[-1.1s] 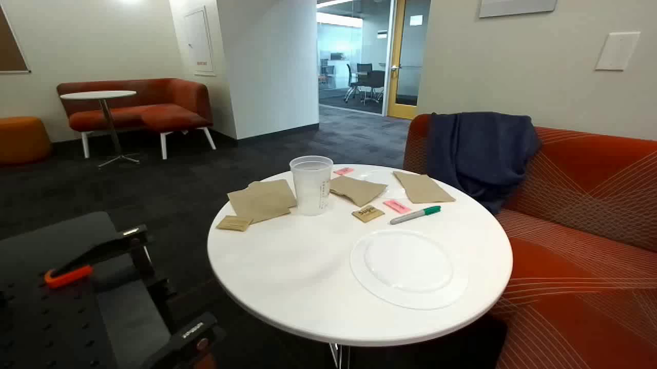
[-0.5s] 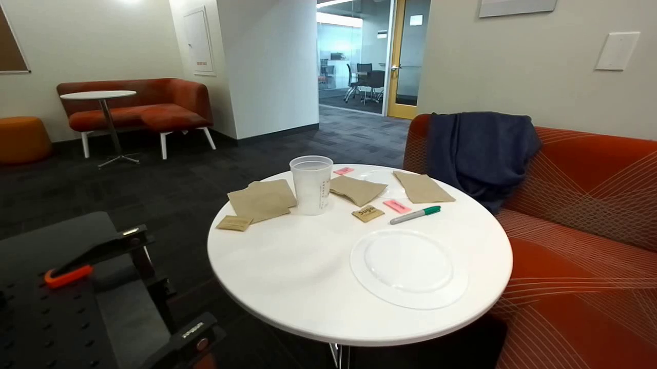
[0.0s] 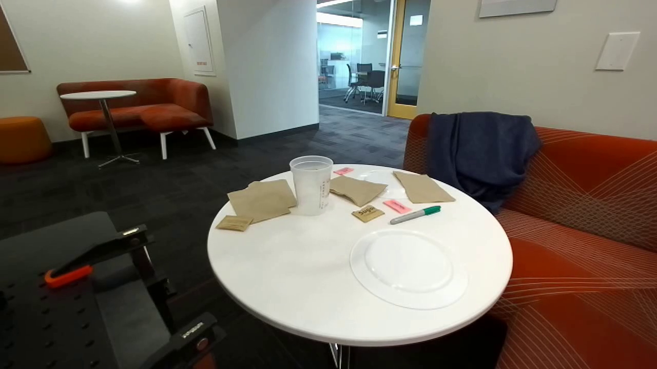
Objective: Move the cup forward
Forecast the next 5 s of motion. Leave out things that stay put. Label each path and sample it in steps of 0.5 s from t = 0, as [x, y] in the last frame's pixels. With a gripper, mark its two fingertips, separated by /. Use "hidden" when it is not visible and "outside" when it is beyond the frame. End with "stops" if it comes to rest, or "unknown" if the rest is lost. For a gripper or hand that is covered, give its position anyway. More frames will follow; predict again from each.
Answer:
gripper: outside [296, 28]/[263, 30] [305, 83]/[276, 78] [315, 121]/[287, 111] [322, 146]/[295, 134] [326, 162]/[301, 149] [334, 174]/[309, 161] [337, 186]/[312, 171] [331, 189]/[318, 180] [327, 183]/[326, 182] [327, 178]/[326, 177]

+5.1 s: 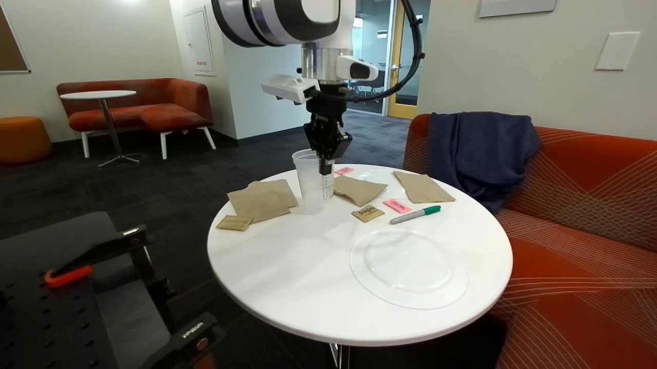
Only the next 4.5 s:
translucent plastic measuring cup: [314, 177] [308, 176] [302, 175] [295, 188] [285, 202] [279, 213] stops
gripper: [327, 174]/[325, 173] [321, 166]/[320, 165] [315, 171]/[313, 170] [307, 185]/[306, 184] [296, 199]/[295, 198] [289, 212]/[288, 211] [291, 215]/[290, 213] [300, 212]/[287, 199] [317, 181]/[293, 164] [304, 117]/[279, 108]

